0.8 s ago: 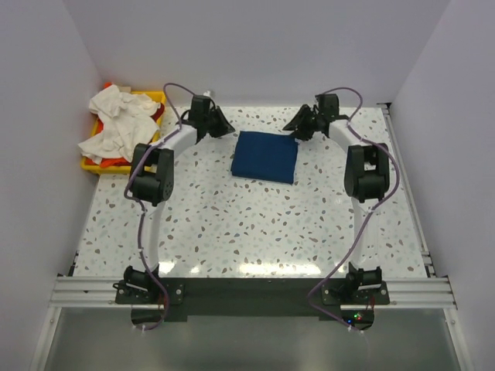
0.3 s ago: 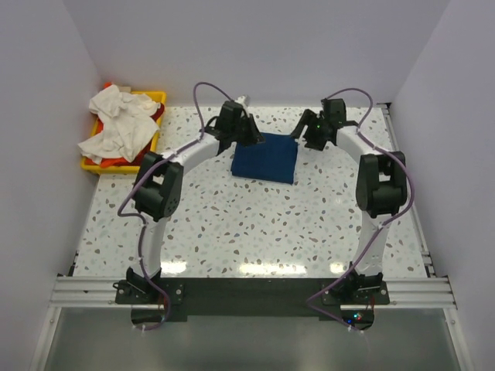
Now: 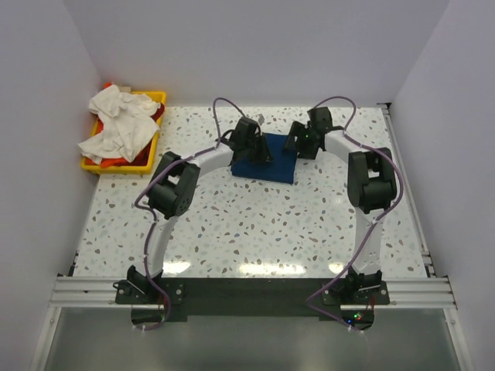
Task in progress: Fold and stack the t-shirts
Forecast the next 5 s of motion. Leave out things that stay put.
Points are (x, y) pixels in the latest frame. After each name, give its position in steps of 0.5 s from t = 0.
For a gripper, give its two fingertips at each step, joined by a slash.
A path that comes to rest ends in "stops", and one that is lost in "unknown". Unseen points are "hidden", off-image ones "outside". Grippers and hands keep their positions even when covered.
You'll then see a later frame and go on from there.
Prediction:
folded navy blue t-shirt: (265, 157) (269, 160) (280, 168) (316, 187) (336, 204) (356, 222) (369, 233) (369, 233) (371, 230) stops
robot's left gripper: (272, 159)/(273, 159) (277, 167)/(278, 166) (268, 153)/(270, 153) (251, 167)/(252, 166) (244, 171)/(246, 171) (241, 177)/(243, 177) (240, 177)/(242, 177) (241, 179)/(244, 179) (243, 182)/(245, 182) (243, 180)/(246, 180) (240, 177)/(243, 176)
robot's right gripper: (283, 149)/(299, 155) (292, 155)/(294, 155) (310, 171)/(310, 171) (362, 201)/(362, 201) (394, 236)/(395, 236) (389, 238)/(393, 251) (380, 214)/(392, 240) (366, 214)/(375, 238) (367, 212)/(377, 236) (373, 207)/(383, 230) (348, 173)/(367, 194)

